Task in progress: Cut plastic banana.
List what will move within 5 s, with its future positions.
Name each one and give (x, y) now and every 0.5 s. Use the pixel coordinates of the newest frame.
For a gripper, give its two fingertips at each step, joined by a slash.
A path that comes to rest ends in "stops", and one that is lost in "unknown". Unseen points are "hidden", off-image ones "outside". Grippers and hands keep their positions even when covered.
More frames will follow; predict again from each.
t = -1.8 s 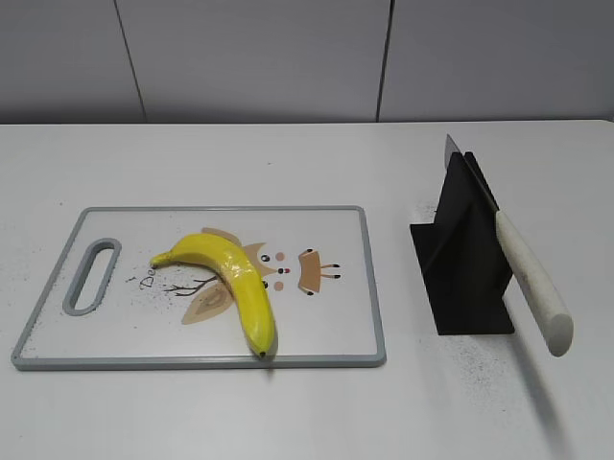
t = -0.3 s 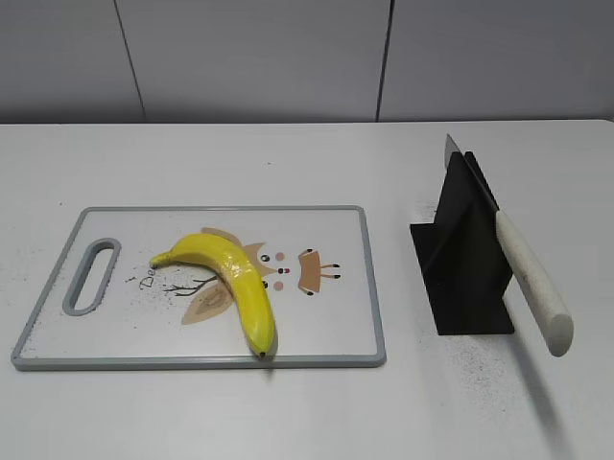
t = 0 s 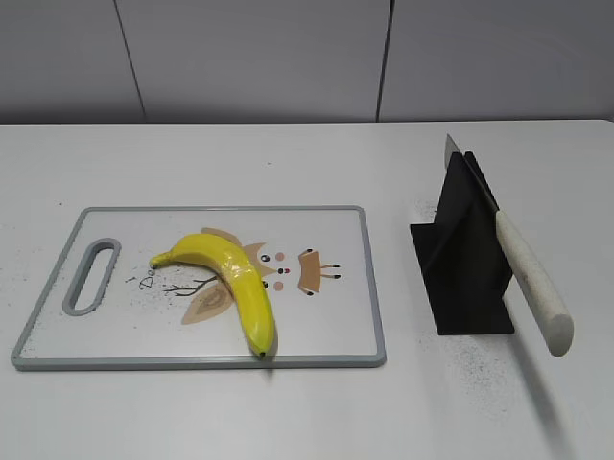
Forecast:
white-handled knife: (504, 235) (504, 235) (504, 235) (504, 235) (504, 235) (509, 225) (519, 197) (535, 111) (480, 88) (373, 139) (317, 177)
robot's left gripper: outside outside outside outside outside outside outside outside outside outside (39, 120)/(43, 194)
robot's right gripper: outside outside outside (505, 277)/(571, 271) (505, 310)/(538, 307) (514, 305)/(534, 305) (532, 269)/(553, 270) (567, 182)/(590, 182) (561, 132)/(575, 121) (479, 166)/(478, 151) (424, 201)/(418, 187)

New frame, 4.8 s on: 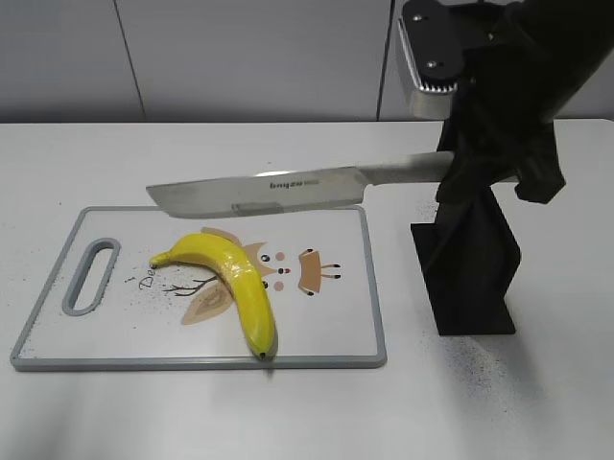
white-handled knife: (330, 184) (302, 169) (274, 155) (269, 196) (268, 248) (264, 217) (267, 186) (283, 163) (303, 128) (340, 86) (408, 57)
robot's left gripper: outside (131, 133)/(126, 197) (155, 167)/(155, 176) (164, 200)/(164, 200) (171, 303)/(171, 303) (160, 253)/(160, 253) (149, 219)/(149, 220) (154, 184)/(152, 249) (136, 138)/(150, 200) outside/(37, 142) outside
robot's right gripper: (447, 194)/(442, 179) (389, 175)/(385, 161) (379, 160)/(374, 146) (355, 192)/(351, 180) (350, 265)/(346, 254) (355, 232)/(351, 221) (364, 187)/(360, 175) (368, 184)/(364, 171) (377, 170)/(376, 159) (398, 116)/(406, 108) (425, 82)/(442, 81)

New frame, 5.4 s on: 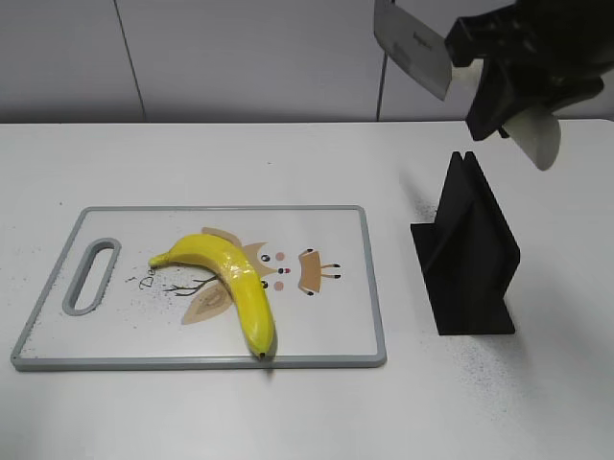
white-handled knife: (461, 78) (538, 152) (544, 202) (532, 199) (520, 205) (519, 209) (513, 222) (504, 234) stops
robot's right gripper: (483, 125)/(502, 125) (563, 212)/(585, 213) (569, 267)/(590, 268) (549, 254)/(569, 256) (535, 262)/(555, 262) (524, 266)/(544, 268) (517, 280)/(537, 282) (481, 239)/(559, 244) (606, 165)/outside outside outside

